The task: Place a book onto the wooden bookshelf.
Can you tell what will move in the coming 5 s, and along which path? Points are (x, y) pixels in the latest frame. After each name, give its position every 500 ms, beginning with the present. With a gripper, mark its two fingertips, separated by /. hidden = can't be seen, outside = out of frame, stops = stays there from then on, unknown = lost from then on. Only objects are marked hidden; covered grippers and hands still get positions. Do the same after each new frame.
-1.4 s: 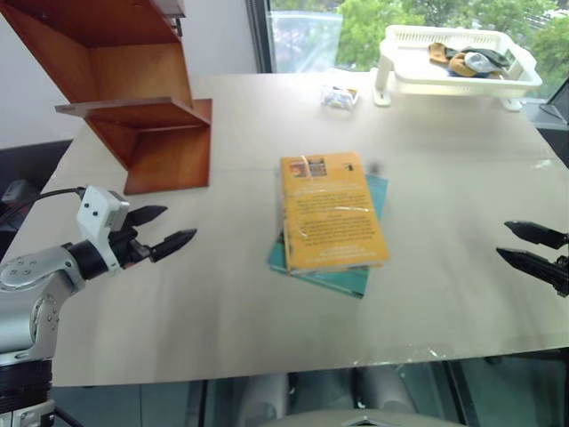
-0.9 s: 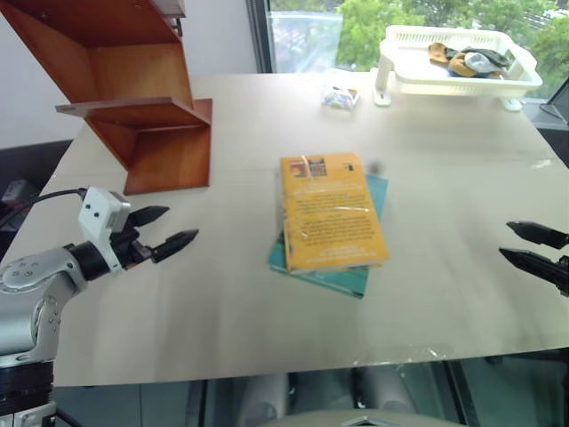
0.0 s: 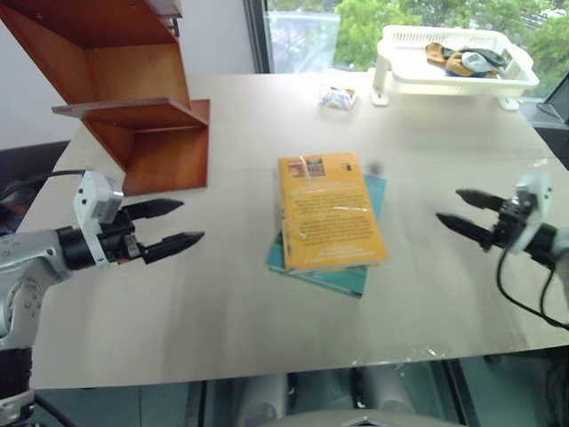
yellow book: (328, 213) (326, 213) (308, 219) (298, 222) (298, 222) (300, 220) (304, 217) (304, 190) (247, 127) (190, 63) (140, 48)
left gripper: (184, 203)/(205, 233) (190, 206)/(204, 242) (188, 211)/(202, 246) (198, 215)/(211, 246) (229, 218)/(234, 236) (257, 226)/(252, 234) (275, 228)/(269, 233) (276, 211)/(272, 216) (211, 135)/(208, 147) (146, 58)/(143, 79) (88, 35)/(87, 61)
right gripper: (455, 191)/(436, 214) (400, 168)/(377, 192) (365, 172)/(351, 201) (352, 174)/(341, 206) (386, 174)/(379, 216) (448, 186)/(453, 243) (456, 191)/(460, 247) (467, 186)/(472, 237) (490, 163)/(507, 216) (514, 139)/(543, 196) (530, 111)/(564, 174)

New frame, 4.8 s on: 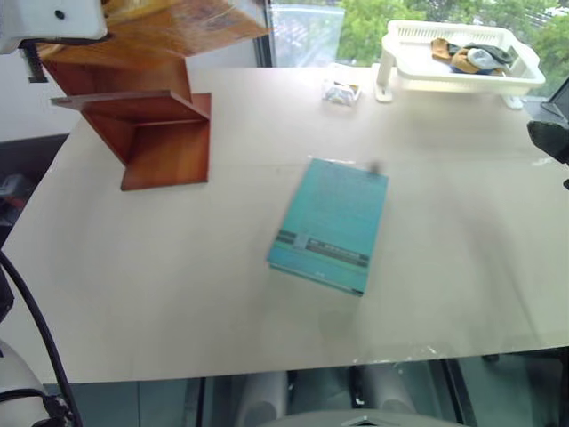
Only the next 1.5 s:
yellow book: (156, 25) (128, 65) (127, 75) (133, 78)
left gripper: (107, 12)/(105, 37) (77, 51)/(77, 79) (70, 46)/(72, 96) (62, 27)/(68, 109)
right gripper: (528, 125)/(564, 184) (526, 104)/(559, 168) (514, 105)/(548, 167) (508, 108)/(542, 168)

